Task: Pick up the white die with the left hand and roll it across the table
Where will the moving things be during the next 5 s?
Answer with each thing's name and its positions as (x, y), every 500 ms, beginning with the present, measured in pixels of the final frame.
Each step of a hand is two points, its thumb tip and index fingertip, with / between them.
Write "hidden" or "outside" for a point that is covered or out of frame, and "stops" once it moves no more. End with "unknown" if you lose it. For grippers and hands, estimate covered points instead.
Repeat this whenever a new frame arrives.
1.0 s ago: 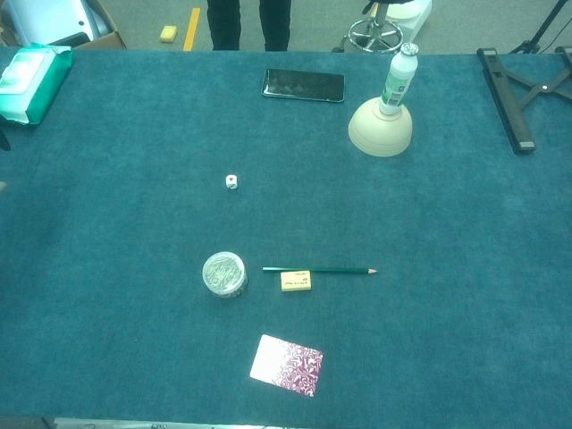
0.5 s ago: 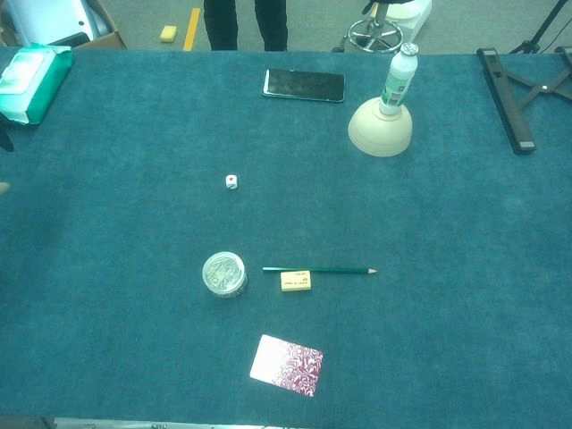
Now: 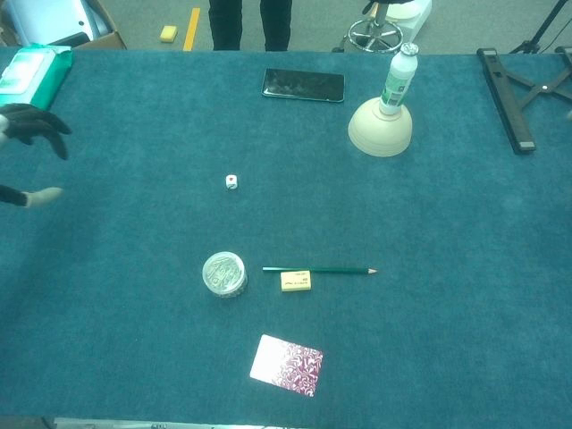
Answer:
left robot hand: (61, 191)/(65, 158) (129, 208)/(138, 179) (170, 212)/(182, 183) (197, 210)/(208, 183) (216, 200)/(219, 177) (228, 192)/(224, 173) (234, 191)/(229, 173) (240, 192)/(235, 173) (232, 191)/(233, 174) stops

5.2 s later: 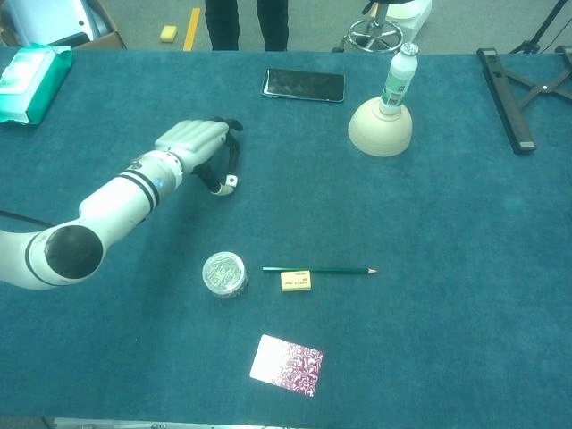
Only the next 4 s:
white die: (231, 181) (225, 167) (186, 146) (122, 150) (155, 153) (243, 183) (269, 194) (279, 198) (279, 198)
left robot hand: (232, 189)/(231, 174) (226, 176)/(224, 160) (189, 156)/(183, 138) (127, 162)/(117, 143) (98, 122)/(85, 90) (85, 142)/(76, 109) outside outside outside

